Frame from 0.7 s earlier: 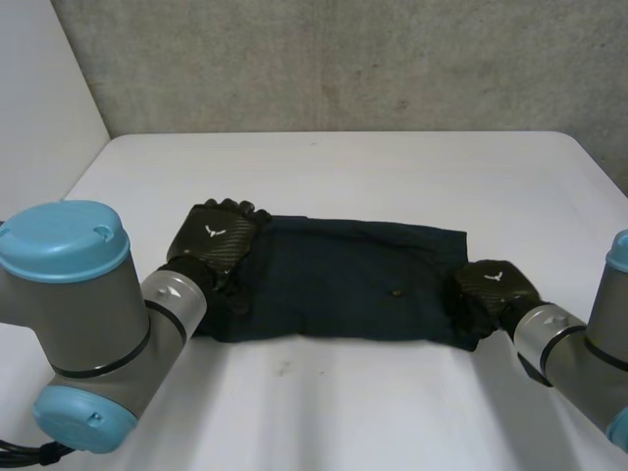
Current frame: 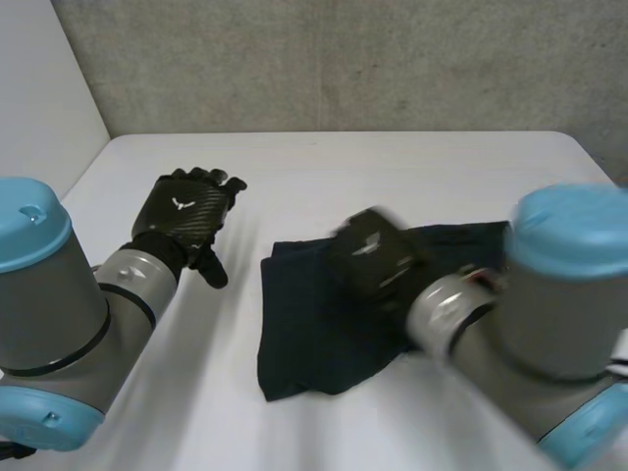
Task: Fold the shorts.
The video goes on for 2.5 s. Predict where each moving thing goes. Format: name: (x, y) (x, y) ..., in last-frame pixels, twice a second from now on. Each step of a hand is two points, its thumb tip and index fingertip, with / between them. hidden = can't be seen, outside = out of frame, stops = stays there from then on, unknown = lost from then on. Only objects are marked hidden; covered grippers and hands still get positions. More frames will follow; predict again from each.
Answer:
dark navy shorts: (384, 300) (384, 300) (384, 300) (372, 304) (357, 310) (342, 315)
left robot hand: (221, 284)/(242, 185) (220, 287)/(241, 189) (220, 290)/(241, 192) (244, 296)/(264, 198) (275, 303)/(294, 205) (305, 311)/(324, 212)
right robot hand: (348, 312)/(326, 258) (429, 320)/(409, 271) (510, 327)/(493, 283) (492, 326)/(471, 270) (450, 322)/(423, 251) (408, 319)/(376, 232)

